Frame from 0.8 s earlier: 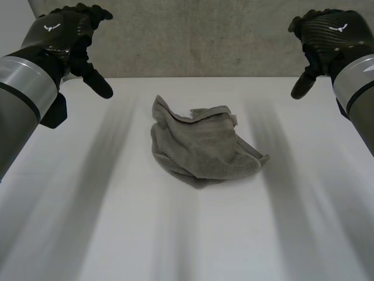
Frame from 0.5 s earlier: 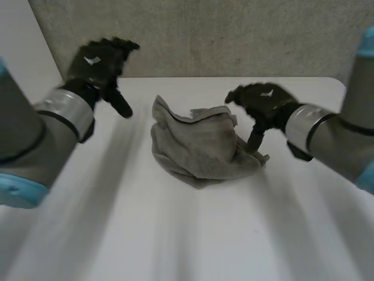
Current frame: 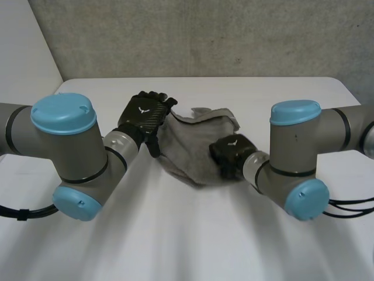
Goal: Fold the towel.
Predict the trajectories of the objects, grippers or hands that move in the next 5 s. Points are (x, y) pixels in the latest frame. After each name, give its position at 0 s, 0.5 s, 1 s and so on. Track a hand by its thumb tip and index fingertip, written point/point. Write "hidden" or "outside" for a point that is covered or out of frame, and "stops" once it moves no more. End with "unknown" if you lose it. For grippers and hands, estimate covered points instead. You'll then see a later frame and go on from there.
grey towel: (200, 147) (209, 179) (212, 184) (210, 186) (187, 176) (172, 176) (170, 187) (175, 195) (183, 194) (190, 131) (194, 135)
left robot hand: (156, 155)/(176, 102) (176, 162)/(202, 107) (207, 171)/(232, 132) (211, 173)/(232, 149) (105, 153)/(112, 138) (59, 159)/(63, 149) (62, 159)/(68, 123) (88, 166)/(98, 118) (116, 169)/(127, 143) (105, 108)/(110, 96) (103, 114)/(108, 102)
right robot hand: (225, 174)/(213, 160) (199, 242)/(195, 232) (263, 225)/(246, 195) (308, 211)/(281, 166) (277, 212)/(252, 168) (236, 199)/(220, 160) (233, 192)/(220, 168) (239, 192)/(225, 178) (242, 188)/(228, 174) (243, 130)/(232, 115) (233, 139)/(221, 126)

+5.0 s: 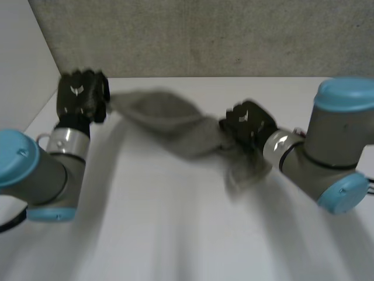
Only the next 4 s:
grey towel: (194, 135) (198, 157) (199, 160) (199, 160) (199, 160) (198, 159) (227, 128) (214, 156) (187, 15)
left robot hand: (103, 114)/(108, 102) (96, 125)/(100, 117) (92, 121)/(97, 116) (91, 122)/(96, 118) (88, 122)/(93, 118) (88, 122)/(93, 118) (60, 71)/(67, 67) (99, 111)/(103, 103) (48, 0)/(56, 0)
right robot hand: (233, 139)/(221, 126) (267, 189)/(248, 154) (279, 202)/(264, 167) (273, 195)/(265, 165) (282, 183)/(269, 160) (273, 164)/(266, 156) (338, 71)/(331, 63) (288, 120)/(279, 112) (313, 20)/(310, 6)

